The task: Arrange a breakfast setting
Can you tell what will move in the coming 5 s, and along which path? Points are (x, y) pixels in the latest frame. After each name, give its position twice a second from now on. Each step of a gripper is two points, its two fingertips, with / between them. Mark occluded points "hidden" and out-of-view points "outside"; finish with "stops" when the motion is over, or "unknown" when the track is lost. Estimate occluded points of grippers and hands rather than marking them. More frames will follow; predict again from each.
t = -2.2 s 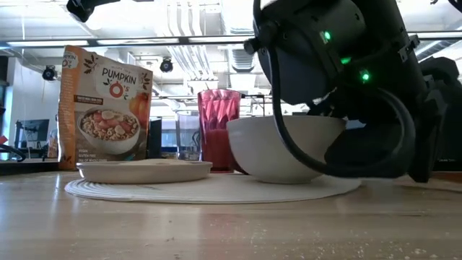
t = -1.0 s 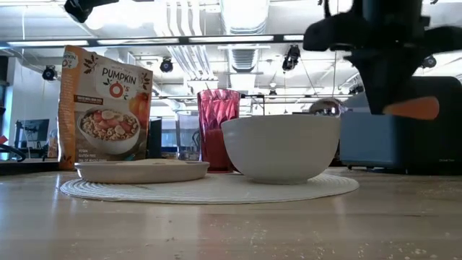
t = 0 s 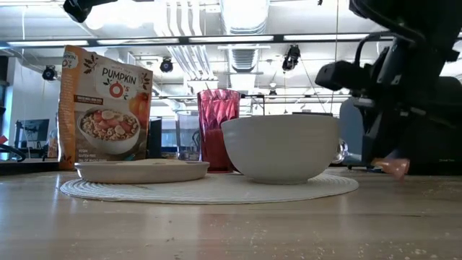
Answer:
metal spoon with orange handle: (368, 161) (359, 168) (352, 167) (351, 168) (355, 176) (356, 181) stops
robot's left gripper: outside outside (119, 0)/outside outside outside outside outside outside outside outside outside
robot's right gripper: (370, 157)/(371, 157) (358, 164)/(358, 164) (345, 162)/(346, 162) (350, 164)/(350, 165) (351, 174)/(359, 178) (353, 148)/(365, 154) (325, 105)/(330, 109) (249, 12)/(250, 18) outside outside outside

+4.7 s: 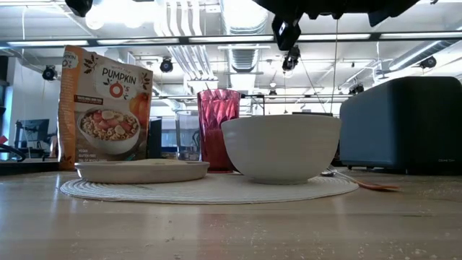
robot's right gripper: outside outside outside outside outside outside outside (388, 29)/(382, 34) (386, 30)/(381, 33) (385, 33)/(380, 37) (385, 33)/(380, 37)

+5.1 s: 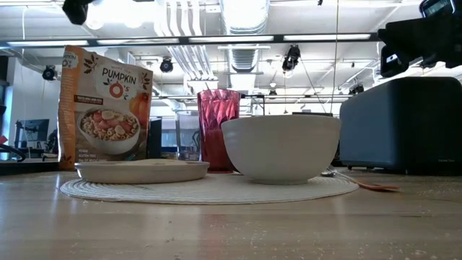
robot's left gripper: outside (122, 33)/(120, 25) (122, 45)/(120, 38) (125, 65)/(124, 59) stops

